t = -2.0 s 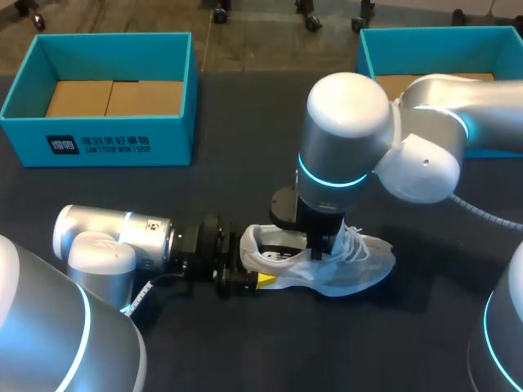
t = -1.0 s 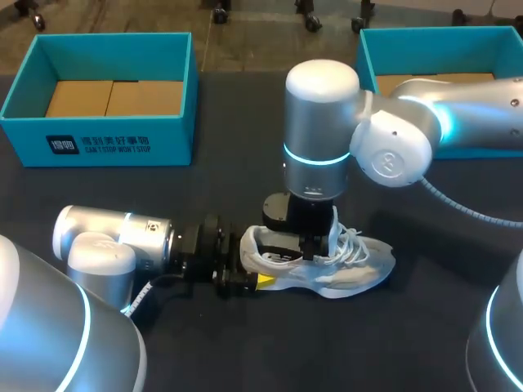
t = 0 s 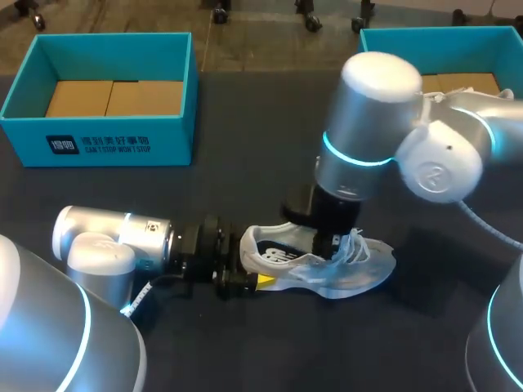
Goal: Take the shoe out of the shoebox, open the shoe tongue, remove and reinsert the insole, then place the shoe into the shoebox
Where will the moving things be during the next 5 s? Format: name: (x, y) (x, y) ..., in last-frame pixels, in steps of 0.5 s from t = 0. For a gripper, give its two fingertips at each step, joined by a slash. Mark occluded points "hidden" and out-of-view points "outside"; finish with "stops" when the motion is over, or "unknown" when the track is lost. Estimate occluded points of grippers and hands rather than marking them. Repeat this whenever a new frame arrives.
black and blue insole: (319, 262) (318, 257) (311, 256) (306, 252) (302, 250) stops
robot's right gripper: (315, 264)/(316, 263) (322, 253)/(322, 252) (312, 247)/(312, 246) (310, 248)/(308, 244) (304, 247)/(301, 230) (301, 250)/(299, 236) (300, 247)/(299, 243) (296, 249)/(292, 236) (288, 246)/(285, 234) (286, 245)/(283, 233) (282, 254)/(280, 244)

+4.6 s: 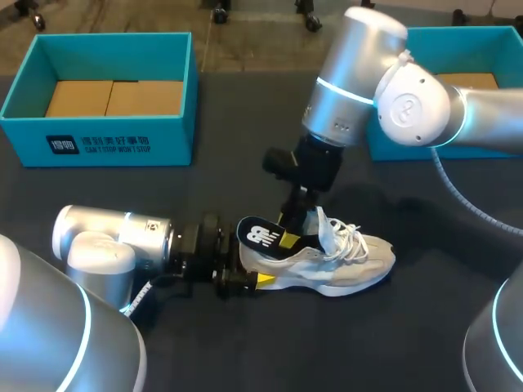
black and blue insole: (302, 250) (302, 250) (300, 249) (290, 240) (274, 225) (269, 183) (276, 171) (297, 145) (304, 139) (324, 138) (354, 143)
robot's right gripper: (285, 247)/(282, 233) (281, 256)/(279, 247) (278, 253)/(278, 252) (270, 241)/(270, 241) (257, 227)/(257, 226) (253, 185)/(253, 184) (251, 172)/(251, 171) (278, 144)/(278, 143) (279, 130)/(279, 129) (302, 126)/(302, 125) (331, 115)/(331, 115)

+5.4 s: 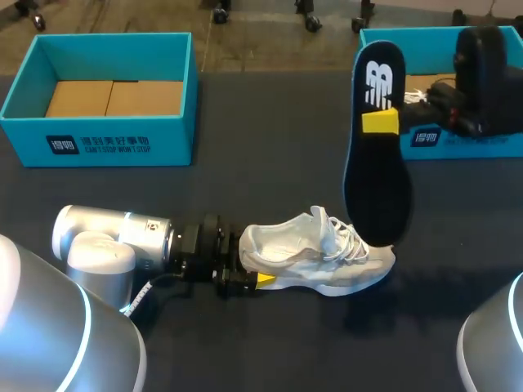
black and blue insole: (378, 146) (377, 156) (376, 165) stops
robot's left gripper: (275, 246)/(275, 277) (275, 246)/(275, 277) (276, 246)/(275, 278) (269, 247)/(266, 281) (253, 245)/(253, 281) (249, 247)/(248, 283) (242, 246)/(236, 282) (234, 233)/(235, 271) (239, 230)/(240, 269) (253, 214)/(254, 253) (271, 205)/(274, 243)
robot's right gripper: (363, 125)/(362, 124) (363, 134)/(362, 133) (362, 142)/(362, 141) stops

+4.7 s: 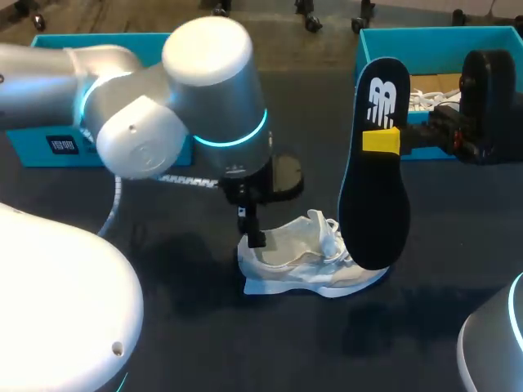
white and beige sneaker: (314, 261) (314, 261) (314, 261) (314, 261) (302, 245) (286, 236) (271, 237) (266, 247) (266, 260) (268, 266) (271, 268)
robot's left gripper: (260, 205)/(261, 245) (278, 207)/(282, 244) (289, 226)/(293, 249) (294, 239)/(294, 241) (290, 224)/(290, 226) (277, 203)/(276, 204) (275, 205)/(273, 206) (275, 212)/(273, 212) (275, 230)/(273, 230) (282, 244)/(280, 244) (314, 235)/(282, 237)

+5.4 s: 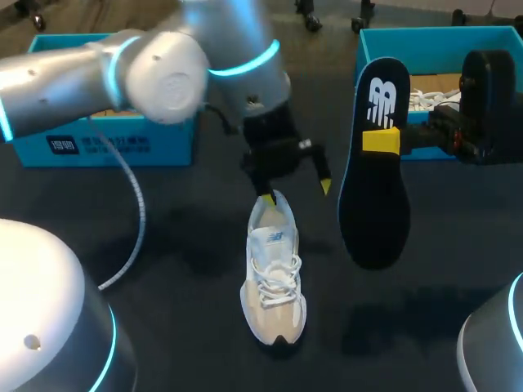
black and blue insole: (376, 166) (376, 166) (378, 164) (372, 136) (361, 123) (352, 120) (343, 116) (331, 120) (319, 127) (311, 130) (310, 129)
robot's left gripper: (322, 192)/(277, 204) (302, 175)/(261, 195) (295, 161)/(262, 182) (284, 149)/(267, 180) (280, 139)/(274, 170) (283, 128)/(278, 159) (282, 124)/(279, 153) (290, 115)/(286, 147) (291, 113)/(288, 144) (303, 113)/(299, 139) (310, 114)/(308, 127)
robot's right gripper: (362, 143)/(362, 142) (362, 143)/(362, 142) (364, 140)/(364, 139) (362, 100)/(361, 100) (356, 92)/(356, 92) (338, 81)/(338, 81) (334, 79)/(334, 80) (317, 84)/(317, 85) (307, 96)/(307, 97) (296, 96)/(296, 97) (296, 96)/(296, 97)

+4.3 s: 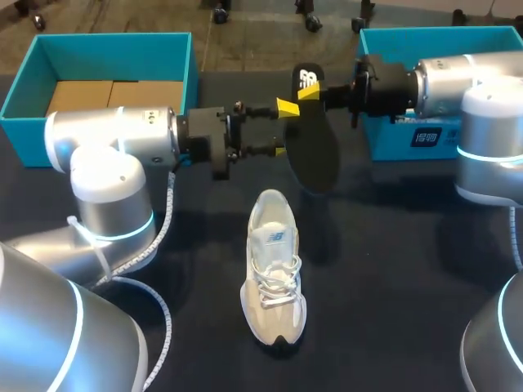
black and blue insole: (311, 131) (310, 129) (309, 128) (310, 127) (292, 133) (272, 141) (258, 146) (254, 139) (253, 114) (247, 100) (237, 96)
robot's left gripper: (298, 112)/(295, 141) (309, 114)/(307, 129) (311, 117)/(309, 127) (311, 122)/(311, 124) (292, 128)/(292, 130) (271, 138)/(271, 140) (258, 140)/(258, 143) (253, 134)/(253, 137) (253, 112)/(253, 115) (251, 107)/(251, 109) (237, 102)/(237, 103)
robot's right gripper: (298, 98)/(299, 99) (295, 96)/(295, 97) (296, 96)/(296, 97) (296, 93)/(296, 99) (310, 85)/(309, 119) (313, 87)/(312, 124) stops

